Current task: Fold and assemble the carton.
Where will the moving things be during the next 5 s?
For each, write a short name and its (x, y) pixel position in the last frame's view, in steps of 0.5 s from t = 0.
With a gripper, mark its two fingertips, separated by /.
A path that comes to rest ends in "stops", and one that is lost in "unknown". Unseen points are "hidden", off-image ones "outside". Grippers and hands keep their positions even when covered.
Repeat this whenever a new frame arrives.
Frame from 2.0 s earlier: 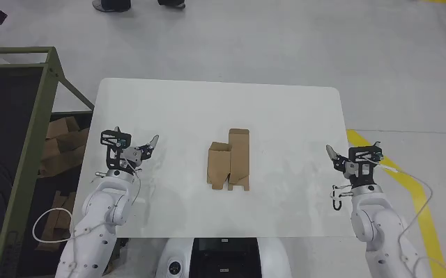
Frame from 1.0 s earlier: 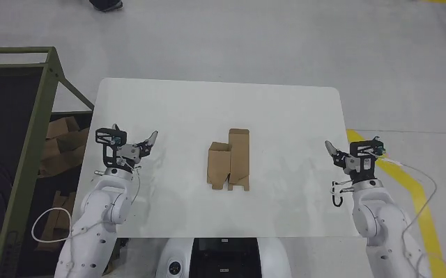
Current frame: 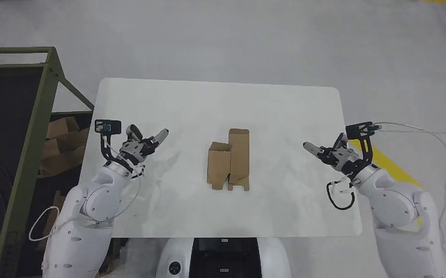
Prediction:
brown cardboard carton: (231, 161) (231, 161) (231, 161) (231, 161) (231, 161) (231, 161) (232, 161) (232, 161) (233, 161) (234, 155) (235, 147)
robot's left gripper: (137, 129)/(169, 132) (172, 146)/(192, 145) (180, 150)/(200, 153) (189, 154)/(207, 154) (200, 158)/(218, 159) (206, 158)/(221, 158) (212, 159)/(221, 158) (213, 159)/(222, 159) (215, 159)/(221, 158) (220, 156)/(220, 156) (219, 145)/(219, 145)
robot's right gripper: (302, 144)/(333, 137) (302, 143)/(324, 135) (306, 148)/(322, 136) (307, 148)/(323, 136) (310, 148)/(325, 137) (310, 149)/(326, 138) (310, 149)/(326, 138) (310, 151)/(326, 139) (310, 152)/(326, 140) (311, 152)/(327, 140) (308, 155)/(312, 144)

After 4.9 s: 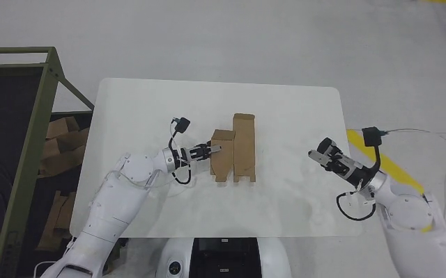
brown cardboard carton: (235, 149) (233, 140) (225, 130) (223, 129) (226, 133) (227, 134) (229, 135) (229, 134) (229, 136) (230, 139) (229, 143)
robot's left gripper: (220, 147)/(220, 147) (218, 139)/(218, 139) (208, 129)/(208, 129) (204, 130)/(204, 130) (207, 135)/(207, 135) (208, 136)/(208, 136) (210, 136)/(210, 136) (210, 135)/(210, 135) (209, 133)/(209, 133) (188, 126)/(187, 121) (186, 125)/(184, 120)
robot's right gripper: (310, 154)/(316, 142) (291, 159)/(291, 150) (283, 156)/(285, 149) (270, 148)/(268, 147) (257, 140)/(253, 141) (250, 138)/(246, 140) (245, 133)/(243, 136) (240, 132)/(240, 133) (240, 131)/(240, 131) (242, 137)/(242, 137) (242, 141)/(242, 141)

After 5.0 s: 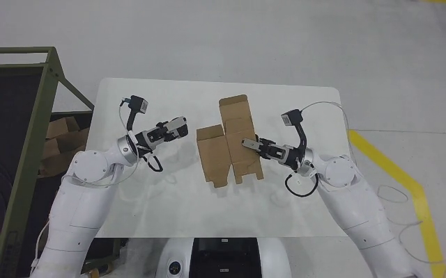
brown cardboard carton: (229, 143) (224, 153) (219, 155) (215, 153) (214, 152) (213, 148) (210, 141) (206, 129) (205, 119) (206, 106) (206, 106)
robot's left gripper: (186, 125)/(184, 120) (194, 120)/(186, 115) (204, 120)/(198, 119) (210, 121)/(207, 120) (212, 122)/(211, 121) (212, 123)/(212, 123) (205, 112)/(205, 112) (197, 106)/(197, 106) (190, 92)/(190, 92) (185, 82)/(185, 82) (186, 80)/(186, 79)
robot's right gripper: (242, 141)/(242, 141) (236, 149)/(236, 149) (229, 150)/(229, 150) (226, 148)/(226, 148) (225, 148)/(225, 148) (225, 149)/(225, 148) (236, 145)/(234, 142) (258, 138)/(253, 136) (263, 132)/(257, 135) (249, 145)/(242, 143) (234, 141)/(231, 139)

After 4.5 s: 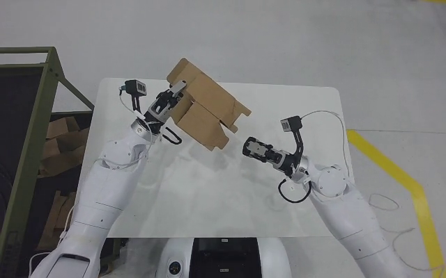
brown cardboard carton: (206, 106) (206, 106) (207, 105) (208, 104) (208, 104) (208, 104) (209, 104) (213, 101) (217, 100) stops
robot's left gripper: (185, 82)/(185, 82) (186, 80)/(186, 79) (187, 79)/(187, 79) (188, 80)/(187, 80) (187, 81)/(187, 81) (187, 82)/(187, 81) (188, 83)/(188, 83) (190, 86)/(190, 86) (190, 88)/(190, 88) (192, 90)/(192, 90) (193, 93)/(193, 92)
robot's right gripper: (249, 145)/(242, 143) (234, 141)/(231, 139) (227, 138)/(227, 138) (225, 137)/(225, 137) (223, 138)/(223, 138) (224, 137)/(224, 137) (228, 134)/(228, 134) (239, 127)/(239, 127) (247, 122)/(247, 122) (251, 122)/(251, 122) (254, 122)/(254, 122)

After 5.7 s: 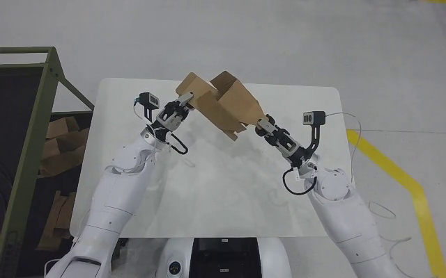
brown cardboard carton: (222, 104) (215, 106) (208, 109) (208, 107) (208, 107) (208, 107) (209, 107) stops
robot's left gripper: (193, 93)/(193, 93) (192, 92)/(192, 92) (187, 89)/(187, 89) (187, 88)/(187, 88) (186, 88)/(186, 87) (185, 88)/(185, 88) (187, 88)/(187, 88) (188, 89)/(188, 89) stops
robot's right gripper: (259, 119)/(259, 119) (257, 120)/(257, 120) (257, 124)/(251, 124) (258, 135)/(250, 131) (251, 139)/(243, 133) (248, 137)/(240, 130) (238, 139)/(233, 134) (232, 137)/(230, 134) (230, 135)/(229, 134) (229, 134)/(229, 134) (235, 130)/(235, 130)

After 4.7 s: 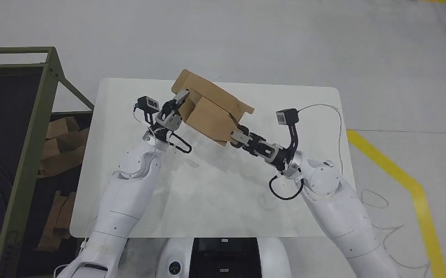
brown cardboard carton: (210, 108) (213, 110) (220, 111) (228, 113) (235, 125) (230, 137) (226, 146) (225, 146) (226, 147) (228, 148) (227, 152)
robot's left gripper: (188, 90)/(188, 90) (189, 96)/(189, 96) (190, 102)/(190, 102) (195, 109)/(184, 101) (179, 109)/(165, 101) (184, 132)/(159, 122) (186, 138)/(156, 129) (191, 137)/(158, 129) (202, 135)/(169, 126) (203, 147)/(172, 138) (207, 157)/(175, 149)
robot's right gripper: (231, 132)/(231, 132) (238, 129)/(238, 129) (243, 128)/(243, 128) (246, 127)/(246, 127) (246, 133)/(246, 133) (250, 149)/(250, 149) (248, 151)/(248, 151) (248, 151)/(248, 151) (248, 151)/(248, 151) (248, 151)/(248, 151) (245, 153)/(244, 153)

